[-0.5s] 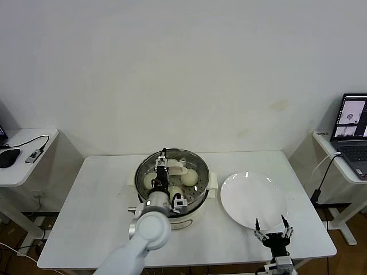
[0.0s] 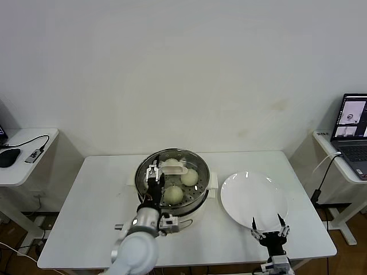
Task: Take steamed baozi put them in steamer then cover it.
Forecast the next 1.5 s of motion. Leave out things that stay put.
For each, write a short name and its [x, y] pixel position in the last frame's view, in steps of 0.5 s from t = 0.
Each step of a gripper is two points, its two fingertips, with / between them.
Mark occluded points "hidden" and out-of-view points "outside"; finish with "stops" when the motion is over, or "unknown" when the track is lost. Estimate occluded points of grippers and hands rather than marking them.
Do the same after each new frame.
robot's left gripper: [158, 155]/[164, 172] [133, 167]/[152, 183] [107, 213]/[134, 216] [89, 233]/[115, 231]
robot's right gripper: [276, 213]/[252, 216] [272, 211]/[249, 214] [266, 214]/[243, 219] [265, 224]/[241, 229]

